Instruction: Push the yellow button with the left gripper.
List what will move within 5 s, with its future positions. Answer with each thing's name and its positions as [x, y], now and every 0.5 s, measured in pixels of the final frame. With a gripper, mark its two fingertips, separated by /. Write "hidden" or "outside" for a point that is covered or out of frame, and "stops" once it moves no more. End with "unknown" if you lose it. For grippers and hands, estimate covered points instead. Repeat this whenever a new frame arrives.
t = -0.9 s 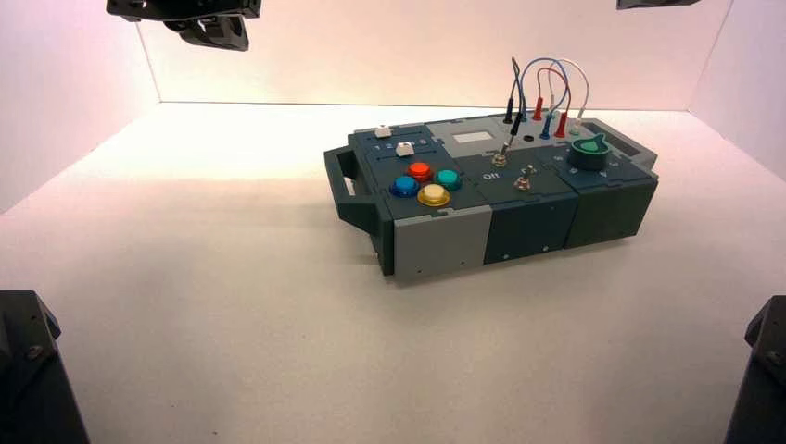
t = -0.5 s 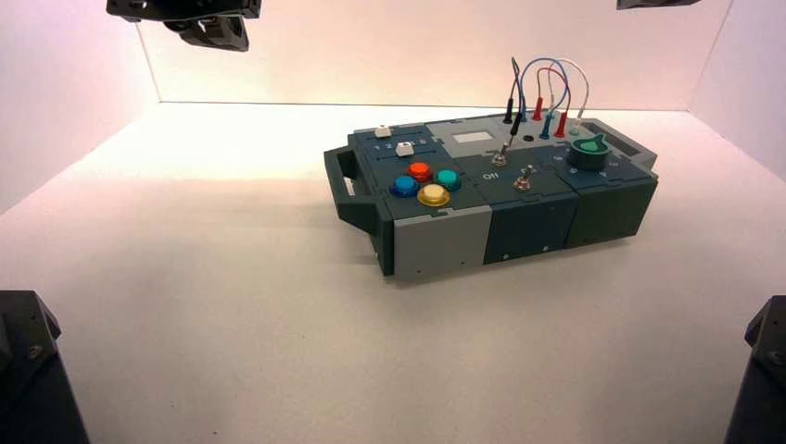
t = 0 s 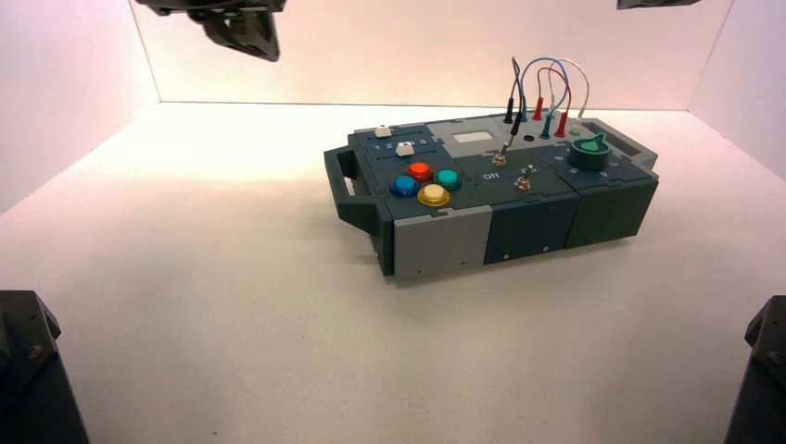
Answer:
robot's left gripper: [268, 52]/[268, 52] [335, 88]/[335, 88] [391, 117]/[391, 117] [430, 140]/[430, 140] [444, 162]/[444, 162] [455, 179]/[455, 179] [459, 170]/[459, 170] [449, 173]/[449, 173] [441, 192]/[441, 192] [440, 192]/[440, 192] [450, 160]/[450, 160]

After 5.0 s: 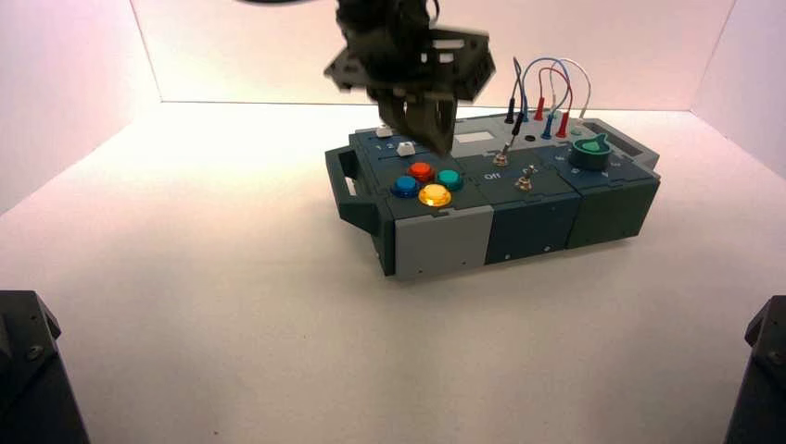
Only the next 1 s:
robot's left gripper: [450, 158]/[451, 158] [397, 63]/[398, 63] [302, 32]/[303, 32]
robot's right gripper: outside outside [649, 4]/[649, 4]

